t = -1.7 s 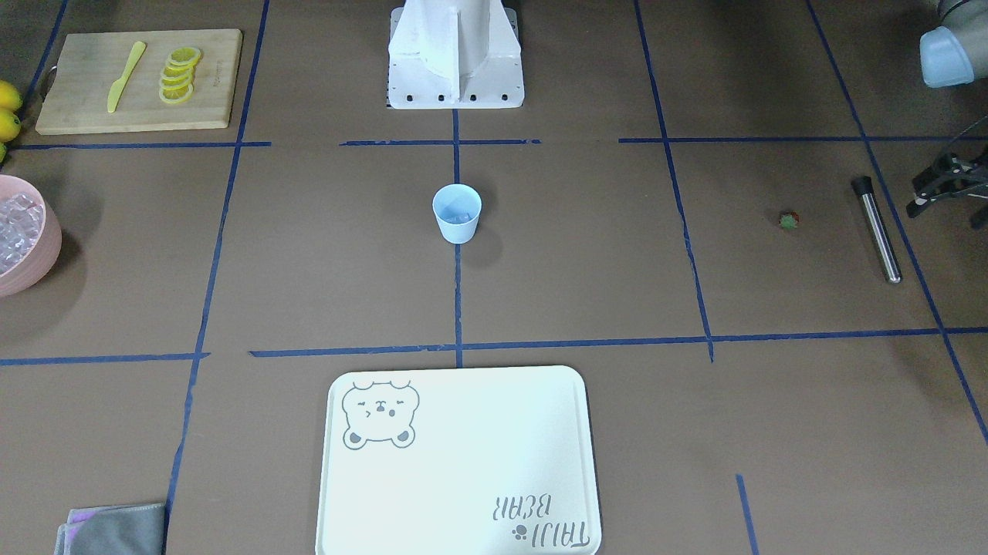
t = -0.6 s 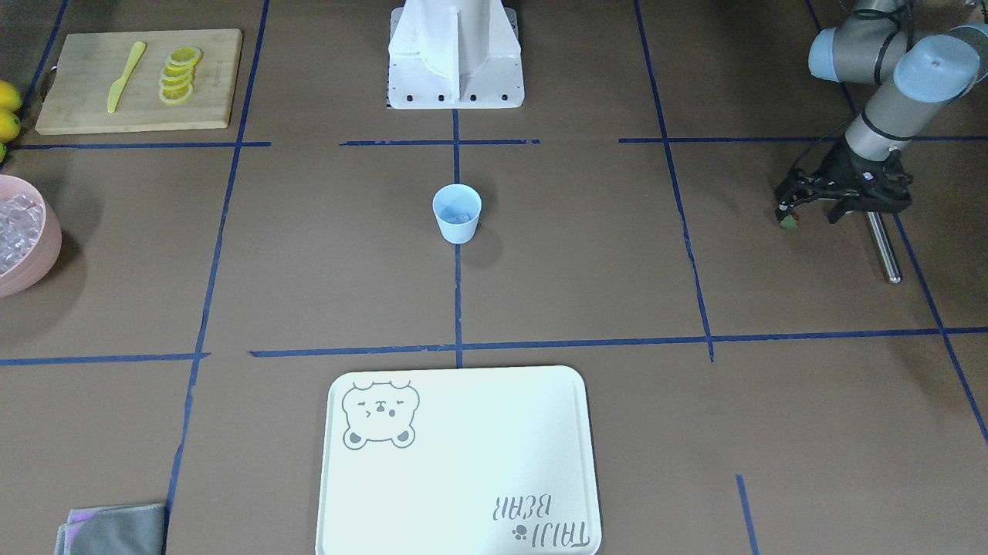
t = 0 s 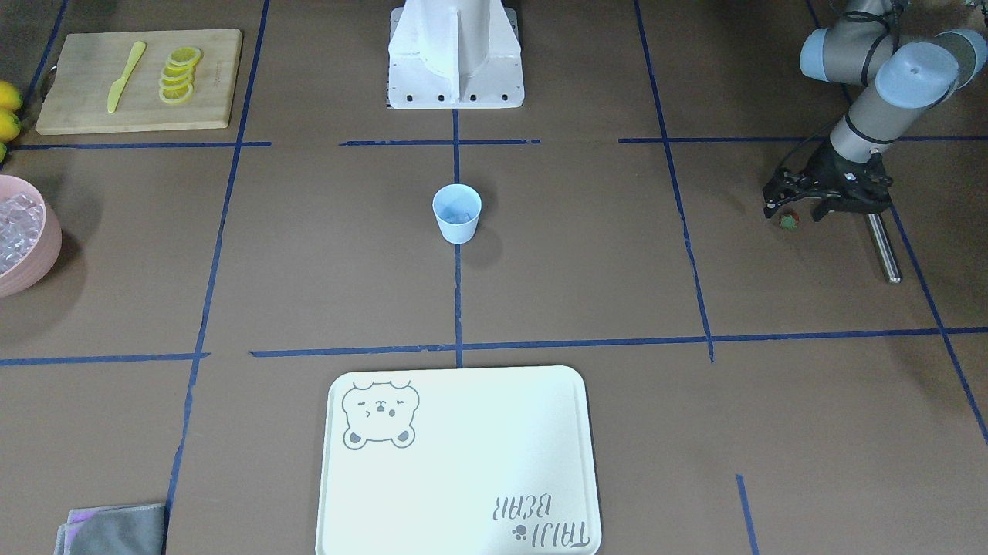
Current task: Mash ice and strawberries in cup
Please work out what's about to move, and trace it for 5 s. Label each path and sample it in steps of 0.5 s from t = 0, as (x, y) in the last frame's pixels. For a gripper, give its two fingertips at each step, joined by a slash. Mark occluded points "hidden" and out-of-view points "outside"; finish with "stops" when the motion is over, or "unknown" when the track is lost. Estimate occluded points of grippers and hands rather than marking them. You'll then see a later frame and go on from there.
strawberry: (789, 220) (787, 219) (785, 218) (762, 215) (701, 210) (616, 204) (531, 197) (471, 194) (465, 197) (460, 201) (460, 205)
robot's left gripper: (808, 220)/(763, 216) (803, 221)/(766, 218) (789, 222)/(773, 221) (772, 216)/(755, 215) (704, 216)/(686, 214) (577, 184)/(558, 184) (510, 192)/(490, 193) (474, 190)/(455, 192) (469, 190)/(451, 191) (465, 197)/(443, 199) (478, 204)/(424, 212)

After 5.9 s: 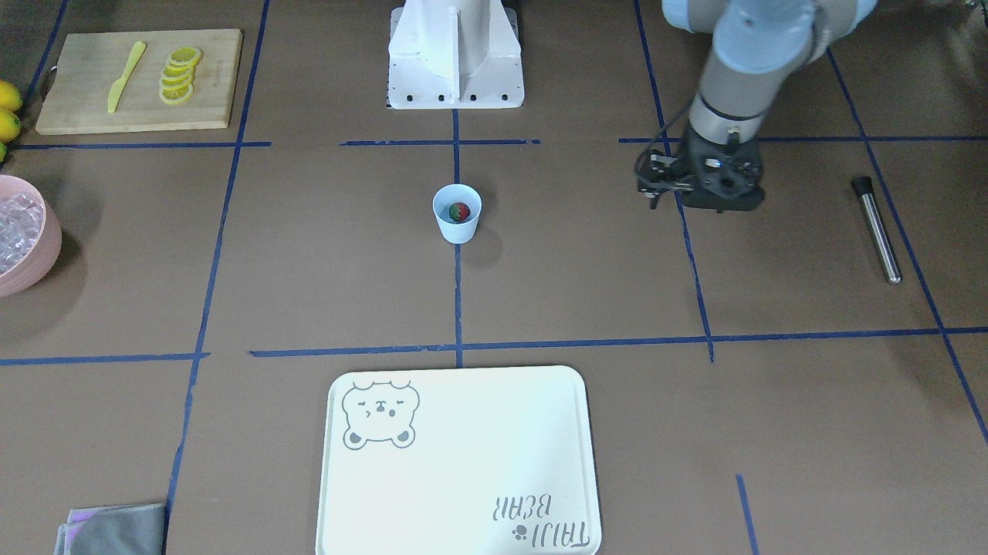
robot's left gripper: (705, 210)/(645, 206) (863, 229)/(804, 221) (898, 260)/(845, 250) (906, 253)/(855, 245) (903, 251)/(857, 248) (899, 255)/(858, 254) (897, 255)/(859, 255) (898, 254)/(859, 254) (897, 254)/(860, 254) (882, 257)/(868, 256) (879, 264)/(863, 262)

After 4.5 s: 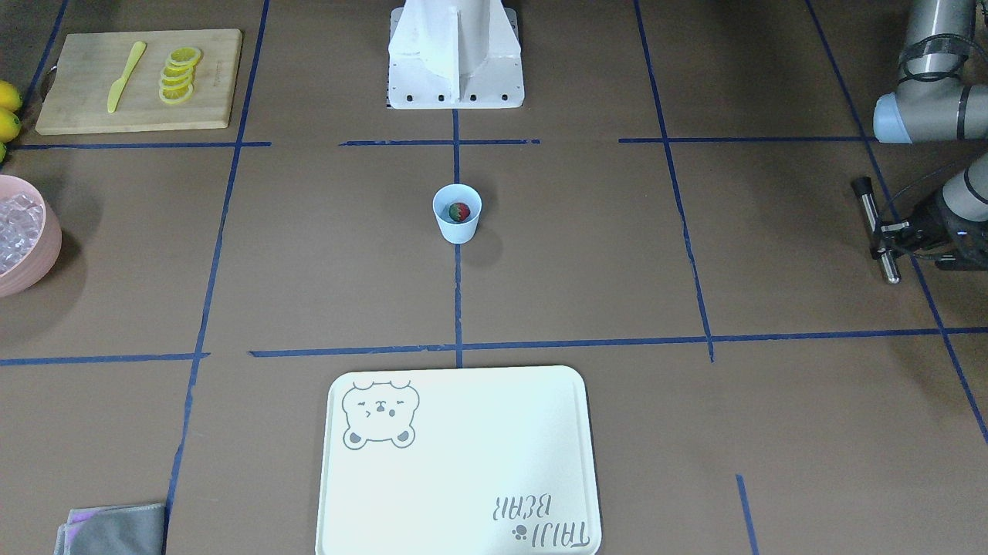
steel muddler with black tip: (875, 228) (871, 235) (860, 245) (801, 246) (696, 237) (591, 227) (539, 196) (487, 166) (460, 156) (460, 170) (460, 185)
robot's left gripper: (882, 256)/(868, 256) (878, 263)/(863, 262) (878, 269)/(861, 264) (851, 286)/(833, 277) (730, 286)/(713, 269) (593, 242)/(581, 221) (466, 165)/(457, 145) (454, 142)/(447, 123) (459, 156)/(452, 137) (462, 178)/(453, 161) (460, 186)/(452, 169)

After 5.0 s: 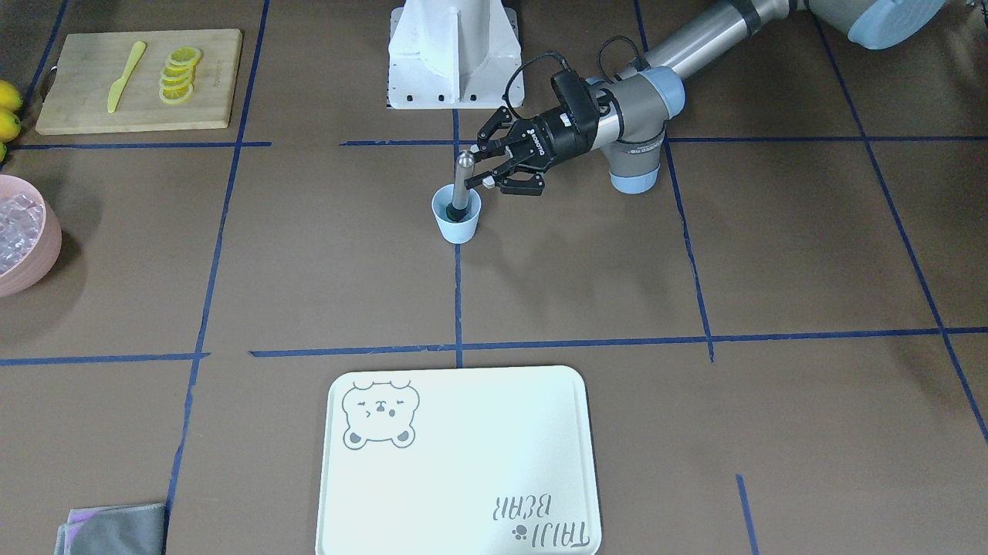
steel muddler with black tip: (460, 185) (464, 174) (468, 164) (472, 153) (561, 156) (672, 162) (807, 175) (827, 193) (847, 210) (865, 227) (866, 227)
robot's left gripper: (460, 186)/(452, 169) (457, 180)/(449, 163) (458, 174)/(449, 156) (461, 159)/(447, 141) (539, 163)/(522, 151) (675, 181)/(656, 174) (829, 193)/(808, 193) (863, 220)/(844, 222) (868, 242)/(850, 243) (875, 253)/(858, 253) (912, 253)/(865, 254)

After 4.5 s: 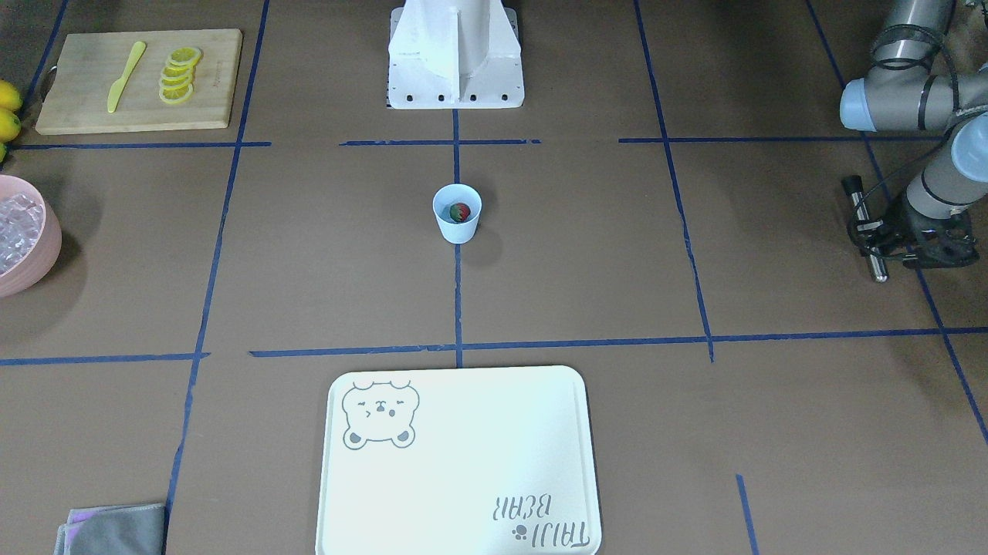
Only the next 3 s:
robot's left gripper: (874, 252)/(858, 253) (906, 253)/(863, 254) outside/(942, 236) outside outside stops

